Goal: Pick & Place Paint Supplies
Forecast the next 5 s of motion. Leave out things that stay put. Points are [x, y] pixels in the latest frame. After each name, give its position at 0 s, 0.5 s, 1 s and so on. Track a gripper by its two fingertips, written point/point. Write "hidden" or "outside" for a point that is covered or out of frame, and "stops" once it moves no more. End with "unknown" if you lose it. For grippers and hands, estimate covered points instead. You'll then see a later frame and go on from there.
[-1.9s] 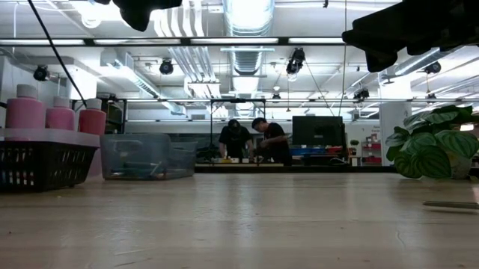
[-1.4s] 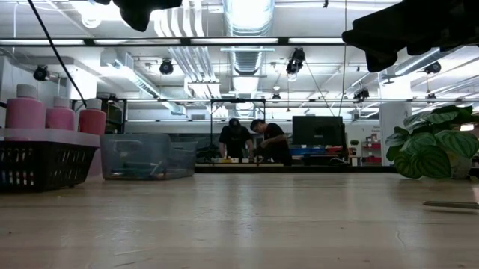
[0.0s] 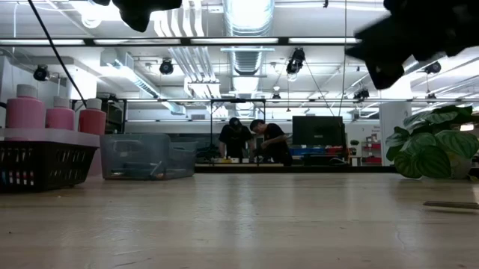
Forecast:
green-handled scissors: hidden hidden hidden hidden hidden hidden hidden hidden [469, 177] [413, 137] [301, 109]
robot's left gripper: [180, 1]/outside [180, 2]/outside [180, 2]/outside [180, 2]/outside [180, 2]/outside [179, 3]/outside [179, 4]/outside [177, 10]/[170, 0] [177, 12]/[169, 2] [176, 13]/[169, 2] [175, 17]/[167, 7]
robot's right gripper: [354, 38]/[346, 51] [439, 119]/[432, 126] outside outside outside outside outside outside outside [397, 132]/[397, 133] [292, 112]/[293, 113]

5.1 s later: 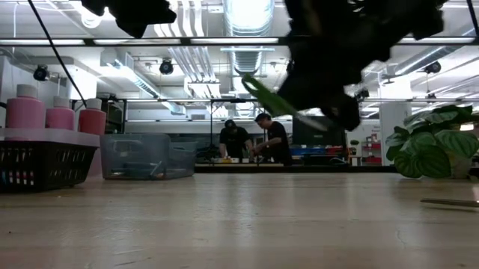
green-handled scissors: [278, 103] [173, 134] [153, 164] [158, 168] [156, 189] [156, 194] stops
robot's left gripper: [175, 17]/[167, 7] [172, 23]/[164, 15] [169, 30]/[161, 23] [167, 35]/[159, 28] [167, 35]/[158, 29] [167, 35]/[159, 28] [167, 35]/[158, 29] [166, 37]/[157, 31] [165, 39]/[156, 33] [164, 41]/[156, 34] [164, 37]/[161, 21]
robot's right gripper: [275, 113]/[276, 114] [183, 126]/[184, 127] [172, 165]/[174, 166] [178, 172]/[179, 173] [174, 169]/[182, 175] [163, 160]/[179, 170] [201, 88]/[211, 101] outside/[308, 11] outside/[340, 6] outside/[341, 10] outside/[341, 10]

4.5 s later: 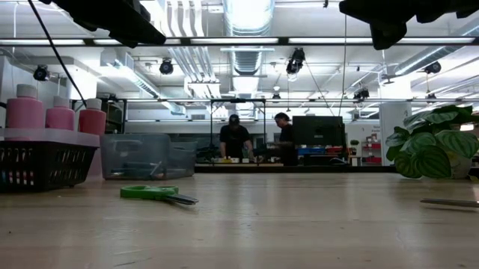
green-handled scissors: [156, 194] [156, 194] [156, 194] [156, 194] [156, 194] [156, 194] [156, 194] [153, 194] [141, 194] [131, 154] [122, 114]
robot's left gripper: [164, 41]/[156, 34] [164, 37]/[161, 21] [120, 84]/[129, 73] [114, 101]/[126, 94] [110, 157]/[125, 155] [120, 178]/[135, 177] [121, 187]/[136, 186] [118, 193]/[129, 192] [121, 193]/[123, 193] [139, 180]/[139, 180] [145, 117]/[145, 117]

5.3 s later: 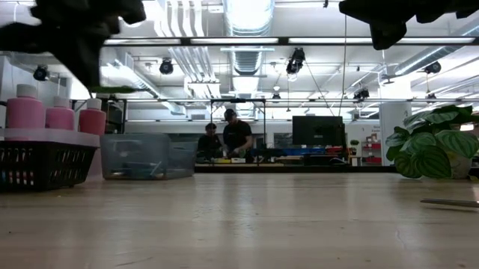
robot's left gripper: [101, 93]/[101, 93] [3, 82]/[3, 82] outside outside outside outside [96, 88]/[102, 81] outside outside outside outside
robot's right gripper: outside/[341, 10] outside/[341, 10] outside/[341, 10] outside/[341, 10] outside/[341, 10] outside/[341, 10] outside/[341, 10] outside/[341, 10] outside/[341, 10] outside/[341, 10] outside

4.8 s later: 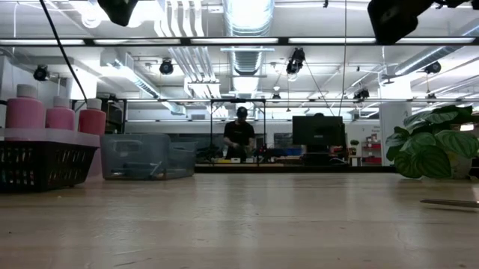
orange-handled scissors: [467, 203] [467, 203] [467, 203] [467, 203] [467, 203] [467, 203] [467, 203] [473, 205] [472, 205] [390, 168] [288, 120]
robot's right gripper: outside outside outside outside/[458, 36] outside outside outside outside outside outside [310, 119]/[311, 119]

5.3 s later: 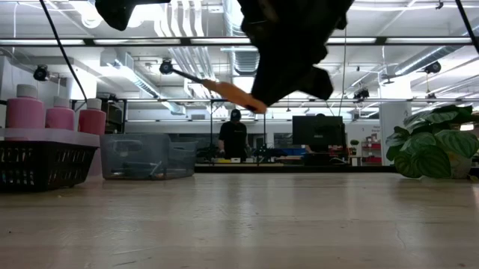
orange-handled scissors: [227, 92] [191, 132] [162, 165] [163, 172] [166, 177] [164, 178] [163, 182] [161, 188] stops
robot's left gripper: outside outside [167, 6]/outside [167, 9]/[163, 1] [167, 9]/[163, 1] [167, 9]/[163, 1] [167, 9]/[163, 1] [167, 9]/[163, 1] [167, 9]/[163, 1] [165, 13]/[162, 6] [164, 17]/[160, 10]
robot's right gripper: [259, 110]/[259, 111] [207, 150]/[208, 150] [192, 173]/[193, 173] [193, 178]/[193, 178] [199, 186]/[200, 186] [195, 184]/[196, 184] [194, 184]/[195, 184] [189, 183]/[199, 185] [189, 168]/[199, 170] [202, 70]/[210, 77] outside

